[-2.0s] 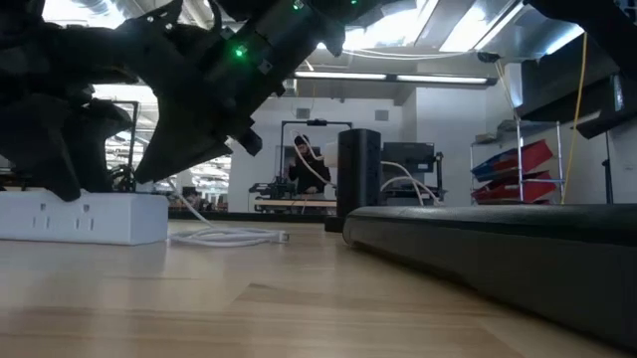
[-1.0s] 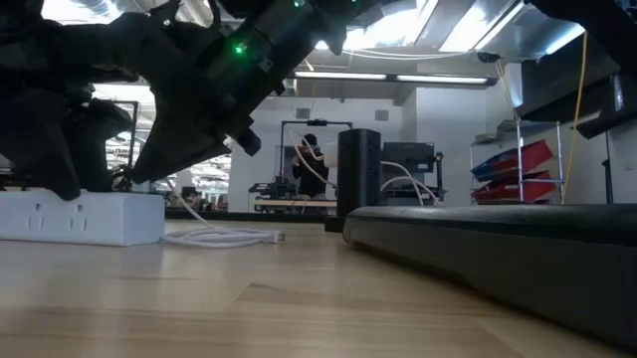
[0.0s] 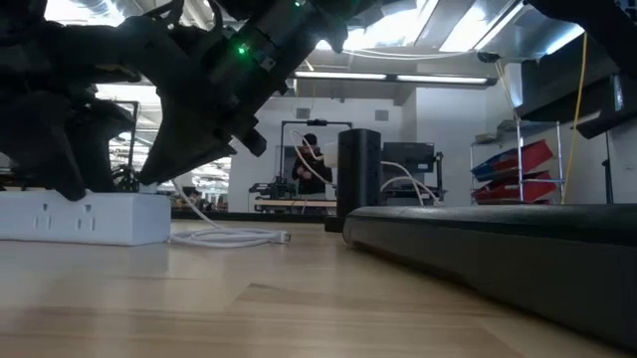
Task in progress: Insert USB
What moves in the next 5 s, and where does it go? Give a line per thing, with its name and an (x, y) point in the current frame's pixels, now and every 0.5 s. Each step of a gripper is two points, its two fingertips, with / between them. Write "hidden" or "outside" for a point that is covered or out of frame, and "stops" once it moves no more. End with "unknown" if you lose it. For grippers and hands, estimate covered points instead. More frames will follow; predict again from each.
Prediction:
robot's left gripper: (96, 211)/(70, 215) (97, 211)/(71, 215) (93, 212)/(66, 216) (92, 213)/(65, 216) (95, 212)/(69, 215) (114, 206)/(96, 211) (112, 204)/(94, 209) (115, 202)/(98, 206) stops
robot's right gripper: (152, 199)/(152, 199) (151, 195)/(151, 195) (151, 198)/(151, 198) (136, 187)/(136, 187) (117, 167)/(140, 171) (126, 98)/(152, 104) (245, 81)/(269, 84) (479, 61)/(483, 61) outside outside outside

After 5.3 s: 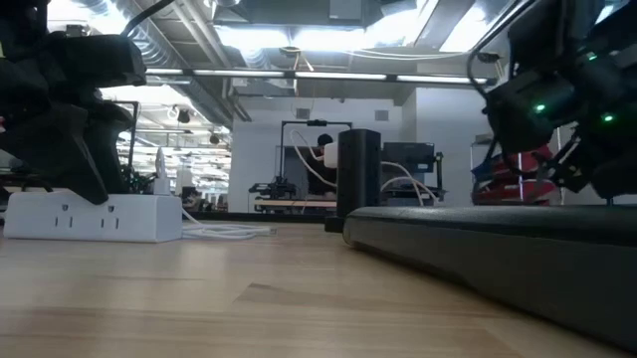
white power strip: (93, 218) (93, 218) (93, 218) (93, 218) (93, 218) (93, 218) (92, 218) (92, 218) (89, 218) (75, 218) (61, 218)
white USB cable: (212, 223) (212, 223) (212, 223) (212, 223) (212, 223) (212, 223) (211, 223) (210, 223) (206, 222) (189, 219) (172, 215)
black USB cable: hidden hidden hidden hidden hidden hidden hidden hidden (251, 226) (241, 224) (231, 223)
flat dark grey device: (518, 259) (518, 259) (518, 259) (518, 259) (518, 259) (518, 259) (513, 259) (508, 260) stops
robot's left gripper: (117, 201)/(98, 205) (117, 201)/(98, 205) (118, 200)/(99, 205) (118, 200)/(100, 204) (120, 199)/(102, 203) (122, 198)/(104, 201) (123, 197)/(105, 201) (126, 196)/(108, 199) (126, 196)/(107, 199) (134, 186)/(110, 192) (145, 128)/(83, 119)
robot's right gripper: outside outside outside (601, 211)/(611, 210) outside (508, 230)/(514, 231) (470, 220)/(475, 222) (421, 218)/(426, 221) (363, 162)/(365, 165) (272, 104)/(275, 108) (253, 97)/(263, 109)

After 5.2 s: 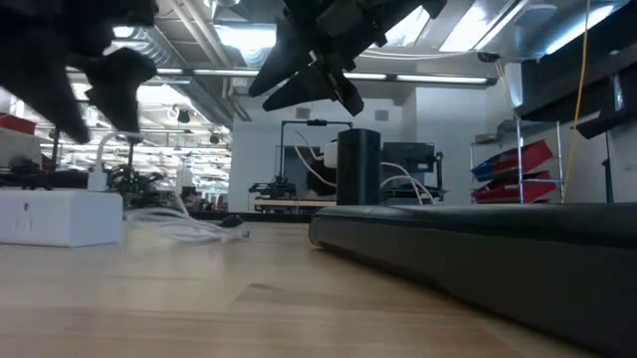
white USB cable: (165, 214) (159, 215) (153, 216) stops
black USB cable: (227, 222) (228, 225) (230, 229) (230, 230) (225, 229) (180, 218) (117, 147) (110, 96) (69, 62) (53, 25) (64, 11)
robot's left gripper: (135, 139)/(86, 138) (97, 150)/(44, 157) (103, 159)/(66, 170) (96, 166)/(71, 174) (85, 175)/(68, 180) (75, 177)/(75, 177) (121, 84)/(121, 84) outside outside outside outside
robot's right gripper: (252, 95)/(263, 106) (252, 94)/(262, 106) (253, 94)/(263, 105) (253, 94)/(264, 105) (253, 94)/(264, 105) (253, 94)/(264, 105) (256, 96)/(267, 106) (260, 107)/(272, 114) (185, 123)/(198, 133) (117, 2)/(129, 32) outside/(93, 11)

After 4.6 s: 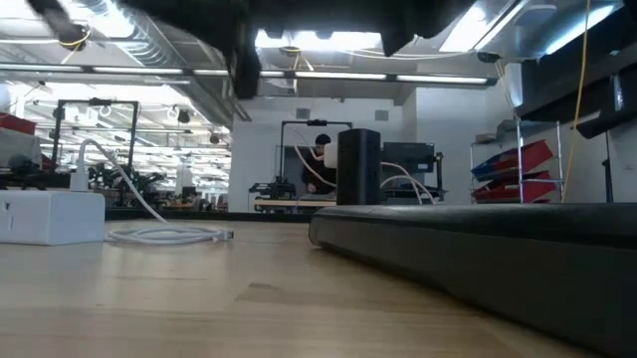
black USB cable: (55, 17) (67, 9) hidden hidden hidden hidden hidden hidden hidden hidden hidden
robot's right gripper: outside outside/(94, 14) outside outside (206, 3)/outside (205, 17)/(230, 15) (210, 19)/(234, 17) (212, 20)/(225, 19) (207, 14)/(221, 14) (203, 12)/(223, 12) (203, 10)/(223, 11)

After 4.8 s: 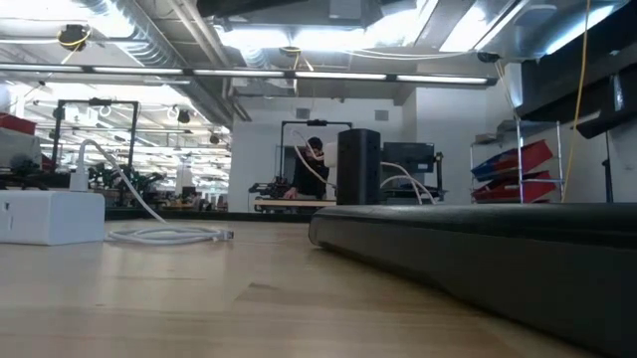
white power strip: (46, 218) (46, 218) (46, 218) (46, 218) (46, 218) (46, 218) (46, 218) (46, 218) (39, 218) (53, 218) (63, 218)
white USB cable: (152, 216) (152, 216) (152, 216) (152, 216) (152, 216) (152, 216) (152, 216) (152, 216) (145, 216) (166, 220) (183, 224)
black USB cable: hidden hidden hidden hidden hidden (89, 80) (90, 140) (88, 125) (63, 98) (91, 135) (112, 165)
robot's left gripper: outside outside outside outside outside (52, 100)/outside (29, 144)/outside (15, 190)/outside (23, 212)/outside (48, 219)/outside (44, 219)/outside
robot's right gripper: (204, 11)/(224, 12) (205, 10)/(221, 10) (206, 10)/(207, 10) outside outside (77, 98)/(78, 98) (73, 129)/(74, 129) (69, 113)/(71, 114) (43, 77)/(45, 78) (69, 134)/(71, 135) (98, 162)/(99, 162)

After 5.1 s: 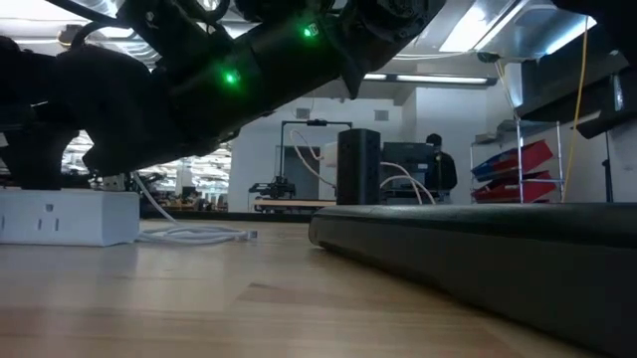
black USB cable: (111, 165) (107, 164) (103, 164) (102, 166) (98, 166) (102, 167) (104, 168) (110, 169) (106, 169) (104, 169) (104, 161)
robot's right gripper: (95, 163)/(96, 163) (92, 168)/(93, 168) (106, 191)/(108, 191) (88, 176)/(90, 176) (83, 201)/(85, 201) (93, 209)/(95, 209) (95, 212)/(97, 212) (93, 214)/(109, 212) (63, 193)/(102, 189) (56, 167)/(92, 164) (42, 132)/(82, 136)

